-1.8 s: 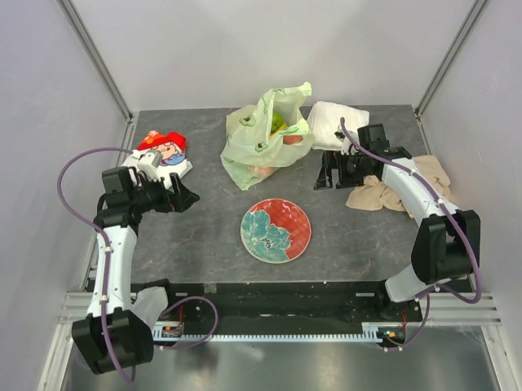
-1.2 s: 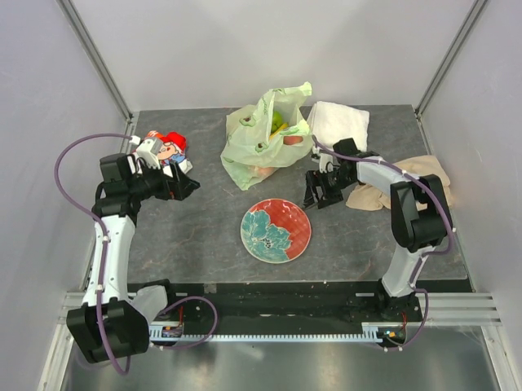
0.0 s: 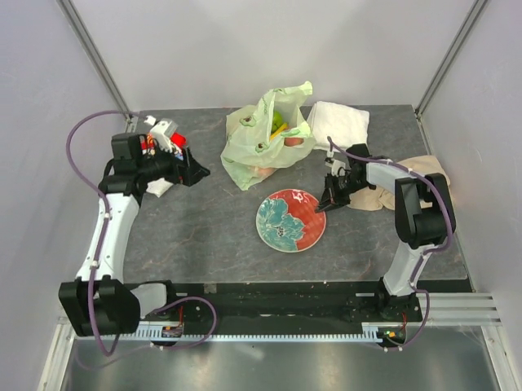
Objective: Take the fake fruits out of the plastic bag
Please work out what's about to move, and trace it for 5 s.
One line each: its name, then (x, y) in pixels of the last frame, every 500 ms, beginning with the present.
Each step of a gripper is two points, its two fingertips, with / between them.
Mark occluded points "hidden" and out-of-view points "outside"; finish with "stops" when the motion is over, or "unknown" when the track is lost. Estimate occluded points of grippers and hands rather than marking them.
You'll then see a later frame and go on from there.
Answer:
light green plastic bag: (265, 138) (265, 138) (265, 138) (263, 143) (261, 147) (259, 142) (259, 138) (263, 150) (258, 156) (254, 157) (253, 159)
green apple: (273, 121) (273, 121) hidden hidden (277, 130) (277, 131) hidden (281, 139) hidden hidden hidden
pink peach: (293, 139) (293, 139) (292, 141) (284, 143) (275, 145) (277, 143) (272, 139) hidden hidden hidden hidden
yellow banana: (276, 133) (276, 133) (277, 139) hidden hidden hidden hidden (276, 156) (269, 158) hidden hidden
orange-pink peach: (264, 169) (264, 169) (263, 169) (258, 174) (252, 177) (250, 175) (245, 175) hidden (239, 182) hidden hidden
robot's left gripper: (191, 165)/(210, 171) (253, 114)/(270, 134) (292, 126)/(300, 145) (276, 153)/(276, 153) (259, 166)/(259, 166) (234, 131)/(234, 131) (239, 78)/(239, 78) (249, 196)/(249, 196) (227, 182)/(241, 204) (226, 182)/(244, 182) (234, 183)/(251, 180)
robot's right gripper: (318, 211)/(318, 211) (320, 191)/(340, 190) (322, 135)/(343, 131) (295, 112)/(315, 107) (279, 98)/(298, 92) (292, 102)/(314, 98) (312, 87)/(337, 84) (308, 135)/(329, 129) (276, 156)/(291, 147) (266, 158)/(280, 147) (260, 166)/(273, 155)

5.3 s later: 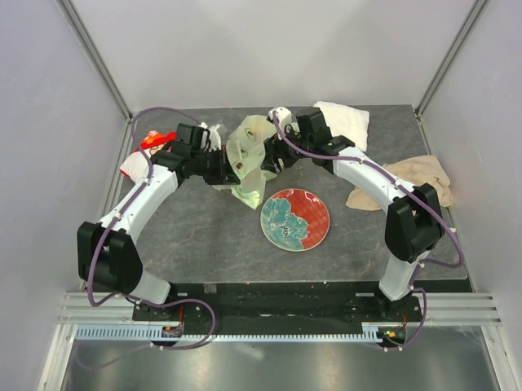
light green plastic bag: (252, 159) (252, 153) (255, 143) (257, 137) (242, 176) (240, 178) (243, 179) (246, 177) (248, 176) stops
green apple: hidden hidden hidden hidden (260, 156) (259, 160) hidden (259, 163) (259, 160) (262, 155) (274, 130)
yellow banana: hidden hidden hidden (273, 136) (257, 169) (253, 175) hidden (258, 176) (259, 173) stops
orange-pink peach: hidden (250, 172) (248, 167) (245, 163) (238, 203) stops
robot's left gripper: (239, 181)/(239, 181) (238, 141)/(238, 141) (237, 86)/(237, 86) (242, 115)/(242, 115) (216, 165)/(216, 165) (204, 149)/(219, 161) (258, 159)/(261, 164) (235, 185)/(239, 191) (225, 193)/(231, 202) (220, 192)/(227, 201) (218, 181)/(226, 188)
robot's right gripper: (262, 167)/(273, 156) (258, 160)/(266, 152) (284, 129)/(293, 123) (251, 169)/(256, 161) (263, 150)/(268, 144) (261, 176)/(265, 169) (256, 170)/(266, 161) (258, 175)/(271, 167) (252, 155)/(270, 145) (252, 159)/(268, 151) (262, 130)/(280, 119)

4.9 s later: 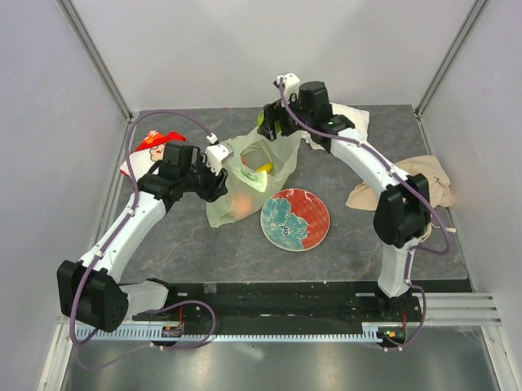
light green plastic bag: (250, 173) (254, 169) (254, 169) (254, 169) (254, 169) (254, 169) (251, 172) (243, 175) (241, 178) (240, 178) (234, 181)
green apple: (268, 121) (305, 179) (301, 203) (282, 206) (282, 210) (291, 218) stops
yellow banana: (259, 170) (259, 169) (259, 169) (259, 169) (259, 169) (259, 169) hidden (258, 176) (255, 178) (251, 178) (246, 177)
robot's left gripper: (219, 182)/(227, 190) (215, 169)/(224, 177) (216, 168)/(226, 176) (214, 169)/(224, 177) (212, 168)/(227, 180) (231, 151)/(244, 169) (262, 177)/(264, 185) (241, 208)/(241, 208) (236, 231)/(236, 231) (231, 227)/(231, 227) (225, 221)/(225, 221)
robot's right gripper: (260, 131)/(278, 121) (297, 192)/(313, 178) (296, 216)/(307, 200) (276, 219)/(284, 203) (275, 222)/(283, 205) (304, 172)/(315, 154) (277, 155)/(288, 147) (248, 178)/(256, 170) (253, 181)/(266, 170) (238, 172)/(253, 161) (232, 171)/(244, 164)

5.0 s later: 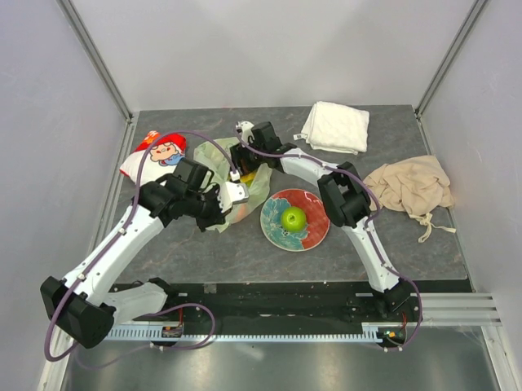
light green plastic bag: (233, 181) (244, 171) (245, 170) (245, 170) (245, 170) (245, 171) (242, 178) (238, 184) (236, 182) stops
pink peach: (245, 164) (254, 140) (300, 178) (309, 203) (309, 206) (309, 210) (310, 211) stops
robot's left gripper: (225, 221)/(225, 221) (228, 211)/(228, 211) (232, 192)/(232, 192) (230, 189)/(230, 189) (230, 189)/(230, 189) (227, 198)/(227, 198) (226, 223)/(226, 223) (230, 232)/(230, 232) (229, 231)/(229, 231) (228, 232)/(228, 232) (225, 229)/(225, 229)
robot's right gripper: (232, 171)/(244, 164) (248, 149)/(259, 141) (295, 188)/(304, 178) (305, 212)/(315, 204) (306, 209)/(320, 199) (281, 166)/(291, 153) (249, 180)/(259, 170) (243, 187)/(255, 174) (237, 187)/(249, 171) (234, 185)/(242, 173) (237, 177)/(244, 165)

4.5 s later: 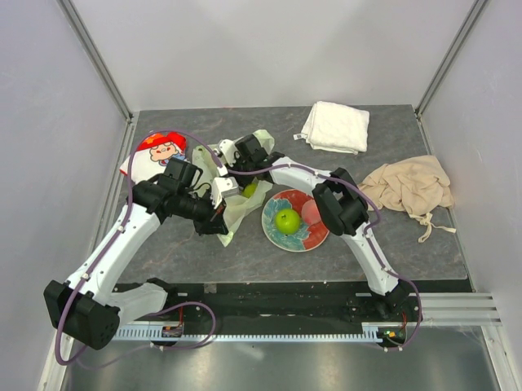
light green plastic bag: (234, 180) (234, 178) (234, 177) (233, 176) (237, 175) (234, 173) (237, 170) stops
yellow banana: hidden hidden hidden (245, 172) (251, 152) (248, 178) (257, 187) (299, 235) (300, 239) (297, 237) (297, 237)
small green fruit: (249, 189) (247, 189) (246, 188) (244, 185) (234, 183) hidden hidden (232, 184) stops
robot's left gripper: (228, 231)/(228, 231) (225, 229)/(225, 229) (224, 228)/(224, 228) (223, 224)/(223, 224) (218, 196)/(218, 196) (221, 172)/(221, 172) (220, 173)/(220, 173) (216, 176)/(216, 176) (213, 179)/(213, 179) stops
robot's right gripper: (235, 184)/(242, 172) (235, 178)/(243, 164) (223, 181)/(229, 160) (226, 174)/(229, 165) (232, 148)/(236, 140) (234, 179)/(236, 172) (248, 194)/(248, 183) (292, 249)/(291, 238) (287, 246)/(287, 235) (282, 245)/(282, 235) (283, 248)/(283, 236)

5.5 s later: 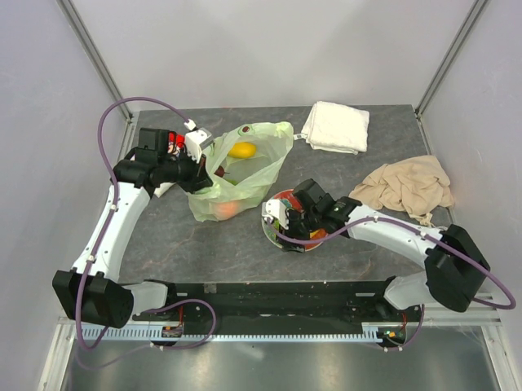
light green plastic bag: (239, 169) (241, 170) (240, 172) (237, 168) (235, 168) (240, 170) (238, 172) (238, 173) (239, 173) (241, 174) (243, 180)
yellow mango: (241, 150) (241, 150) hidden hidden hidden (245, 150) (243, 172) (237, 171) (237, 167) (239, 171) (246, 177)
dark red fruit: (219, 172) (219, 172) (220, 171) hidden hidden (227, 169) (236, 167) (236, 174) (238, 177) hidden (245, 168)
robot's left gripper: (212, 182)/(212, 182) (215, 196)/(215, 196) (215, 202)/(215, 202) (215, 202)/(215, 202) (216, 201)/(216, 201) (212, 188)/(212, 188) (209, 165)/(209, 165) (206, 170)/(206, 170) (205, 169)/(205, 169) (208, 171)/(208, 171) (209, 178)/(209, 178)
robot's right gripper: (282, 250)/(283, 231) (250, 201)/(254, 182) (234, 166)/(244, 148) (232, 161)/(244, 142) (231, 156)/(238, 144) (247, 153)/(255, 142) (249, 188)/(254, 180) (245, 173)/(247, 164) (247, 168)/(246, 164) (247, 179)/(252, 172) (247, 193)/(256, 181)

